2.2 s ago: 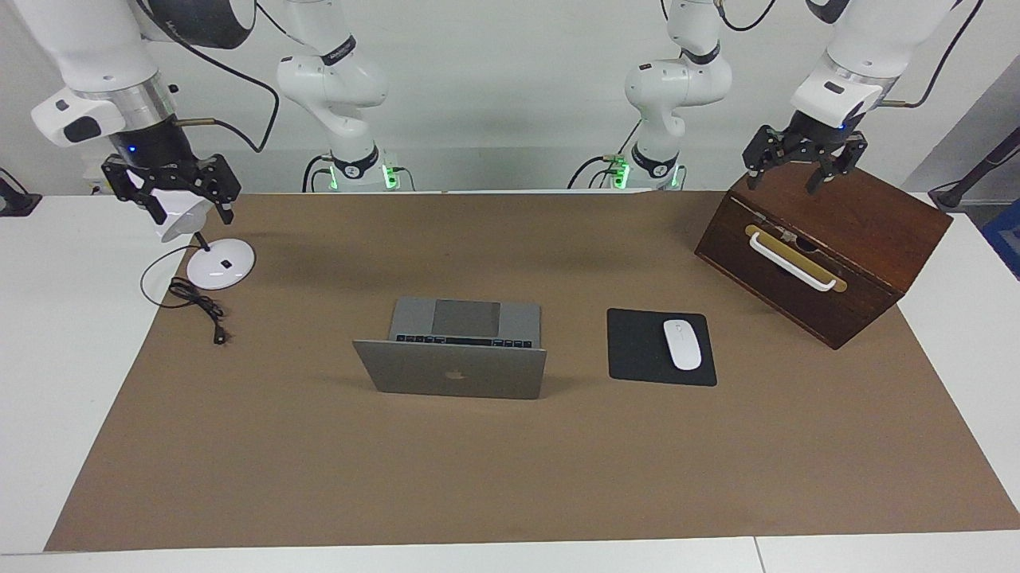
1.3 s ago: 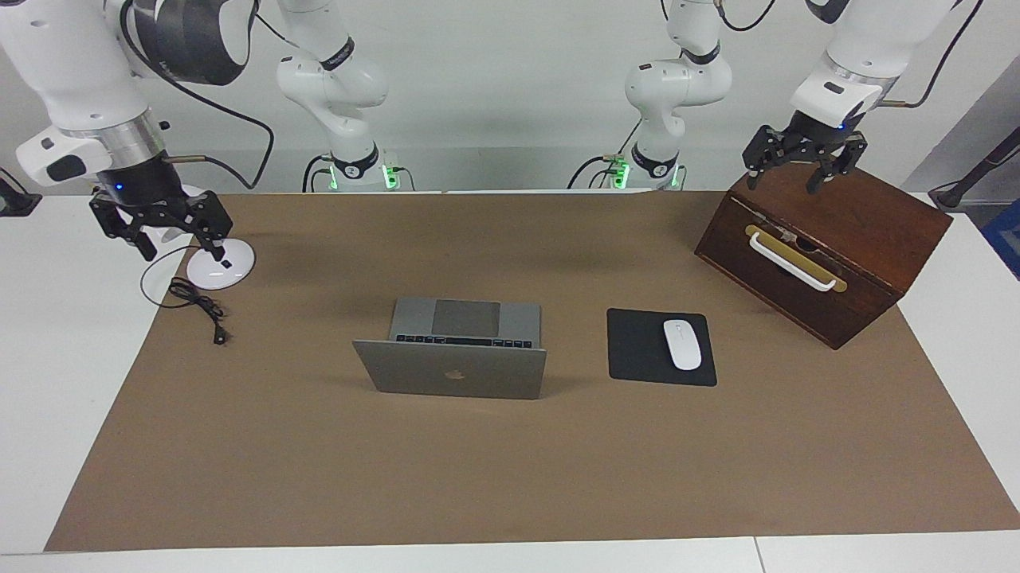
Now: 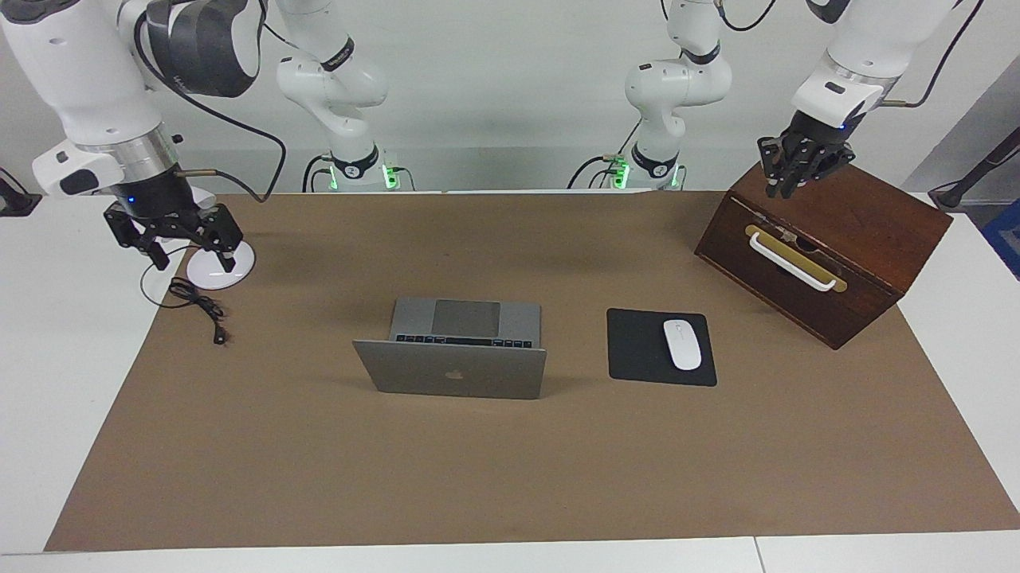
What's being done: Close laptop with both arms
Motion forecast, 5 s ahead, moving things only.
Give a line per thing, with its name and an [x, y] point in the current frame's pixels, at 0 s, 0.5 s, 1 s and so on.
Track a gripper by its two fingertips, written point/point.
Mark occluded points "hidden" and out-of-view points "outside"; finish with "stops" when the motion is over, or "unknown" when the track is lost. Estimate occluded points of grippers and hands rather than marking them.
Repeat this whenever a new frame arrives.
robot's left gripper: [770, 192]/[785, 193] [777, 193]/[778, 193] [763, 209]/[763, 209] [717, 233]/[717, 233] [654, 256]/[655, 256] [581, 271]/[581, 271] [548, 270]/[549, 270] [533, 281]/[533, 282] [531, 296]/[531, 296] [531, 305]/[532, 305] [529, 314]/[530, 314]
robot's right gripper: [167, 267]/[228, 269] [177, 274]/[217, 275] [190, 289]/[191, 289] [210, 353]/[210, 353] [312, 377]/[313, 377] [374, 362]/[375, 362] [371, 371]/[371, 371] [415, 371]/[415, 371] [463, 362]/[464, 362] [466, 374]/[467, 374] [460, 380]/[460, 380]

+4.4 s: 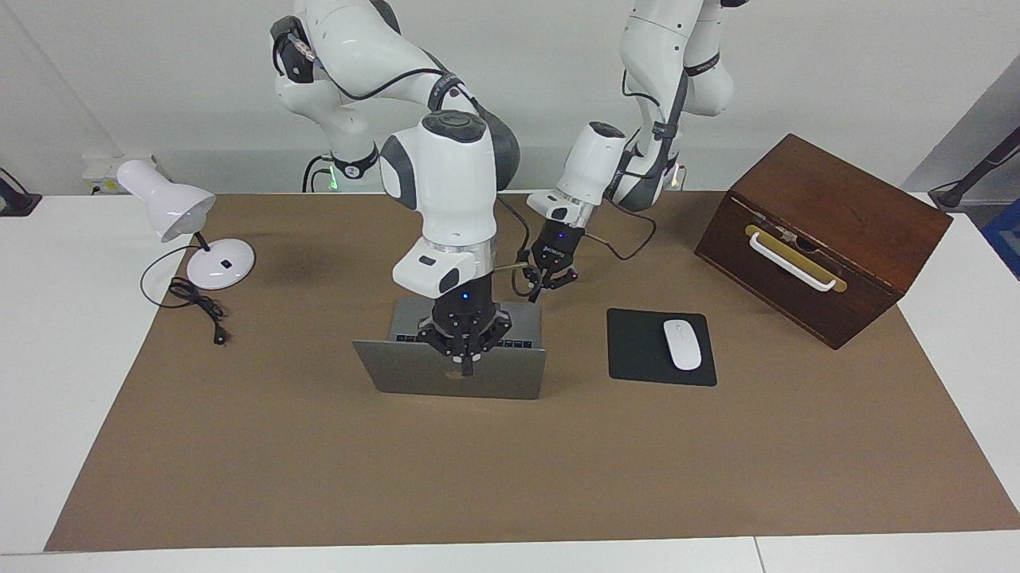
robot's right gripper: [466, 373]/[467, 373] [461, 380]/[461, 380] [458, 382]/[458, 382] [456, 378]/[457, 378] [460, 351]/[461, 351] [453, 347]/[453, 347] [452, 349]/[452, 349] [453, 360]/[453, 360] [453, 365]/[454, 365] stops

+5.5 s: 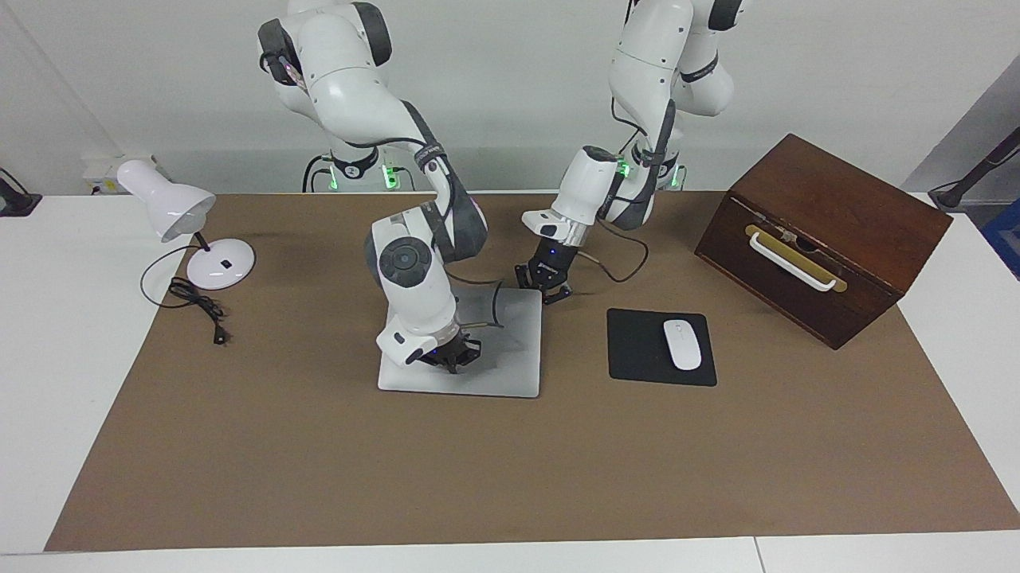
robot's left gripper: [527, 317]/[528, 317] [527, 317]/[528, 317] [527, 317]/[528, 317] [529, 315]/[529, 315] [531, 311]/[531, 311] [537, 289]/[538, 289] [555, 243]/[555, 243] [608, 216]/[608, 216] [688, 217]/[714, 220] [746, 215]/[799, 215] [747, 224]/[800, 224]
robot's right gripper: [453, 370]/[454, 370] [412, 355]/[413, 355] [292, 329]/[293, 329] [167, 306]/[202, 300] [133, 289]/[204, 280] [174, 245]/[235, 241] [201, 237]/[257, 234] stops

